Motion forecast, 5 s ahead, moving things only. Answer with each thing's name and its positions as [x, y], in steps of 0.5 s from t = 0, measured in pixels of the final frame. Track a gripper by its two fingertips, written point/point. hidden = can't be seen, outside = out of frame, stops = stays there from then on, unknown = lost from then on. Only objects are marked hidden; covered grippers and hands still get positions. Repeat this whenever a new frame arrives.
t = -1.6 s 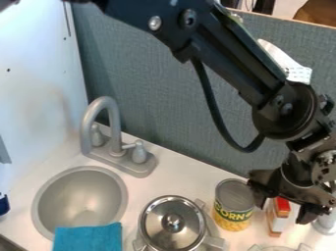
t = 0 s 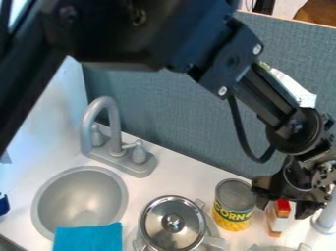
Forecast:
small orange and white box with red top: [277, 215] [278, 204] [278, 193] [278, 182] [248, 163] [212, 147] [184, 154] [180, 162] [182, 168] [184, 169] [187, 170]
black robot gripper: [261, 209]/[298, 218] [262, 197]/[295, 204] [264, 186]/[291, 191] [265, 174]/[288, 177] [237, 156]/[258, 158] [202, 141]/[222, 143] [175, 148]/[193, 150] [171, 156]/[188, 158] [173, 162]/[190, 164] [170, 165]/[192, 166] [167, 169]/[195, 169]

